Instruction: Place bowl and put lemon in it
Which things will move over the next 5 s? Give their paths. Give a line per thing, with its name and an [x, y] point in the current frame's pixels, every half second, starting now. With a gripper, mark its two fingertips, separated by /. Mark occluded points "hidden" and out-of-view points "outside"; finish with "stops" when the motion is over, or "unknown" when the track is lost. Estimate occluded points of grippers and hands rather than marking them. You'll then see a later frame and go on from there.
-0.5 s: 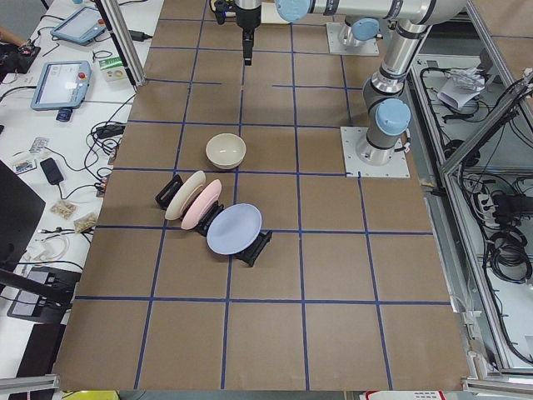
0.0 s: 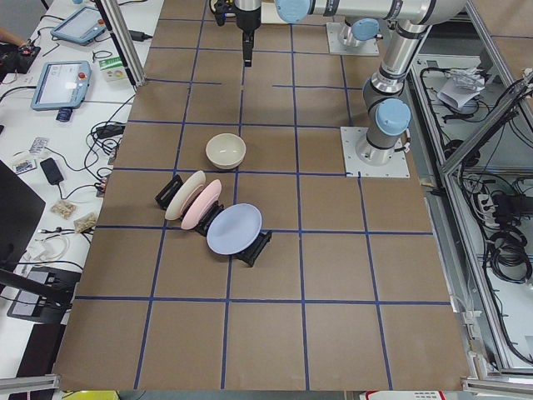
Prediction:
cream bowl: [226, 151] [226, 151] [226, 151] [226, 151] [226, 151] [226, 151] [227, 152] [227, 136] [231, 110] [234, 82] [238, 74]
right gripper: [247, 67]/[247, 62] [235, 111]/[236, 106] [224, 153]/[225, 146] [222, 168]/[223, 158] [222, 175]/[222, 165] [222, 172]/[222, 165] [222, 170]/[222, 166] [223, 155]/[223, 151] [228, 127]/[228, 123] [234, 97]/[234, 93] [235, 89]/[235, 84]

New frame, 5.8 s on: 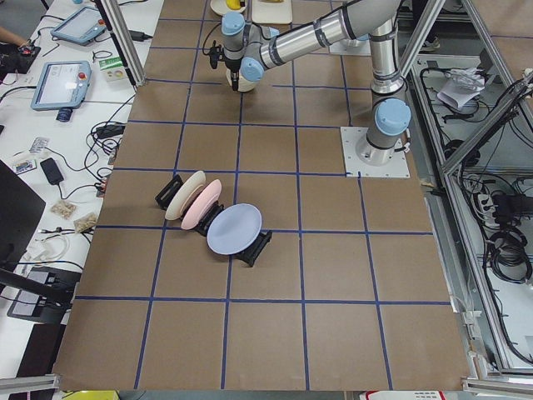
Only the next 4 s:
yellow lemon: [235, 3] [236, 25] [238, 47] [239, 61] [241, 70] [243, 78] stops
right gripper: [235, 91]/[235, 84] [239, 83]/[239, 76] [242, 75]/[242, 69] [245, 71]/[245, 64] [246, 70]/[246, 63] [247, 68]/[247, 61] [247, 63]/[247, 57] stops
left gripper: [236, 6]/[236, 1] [237, 28]/[237, 22] [239, 50]/[239, 43] [241, 60]/[241, 54] [242, 61]/[242, 54] [244, 60]/[244, 54] [246, 55]/[246, 50] [247, 51]/[247, 46] [247, 51]/[247, 46]

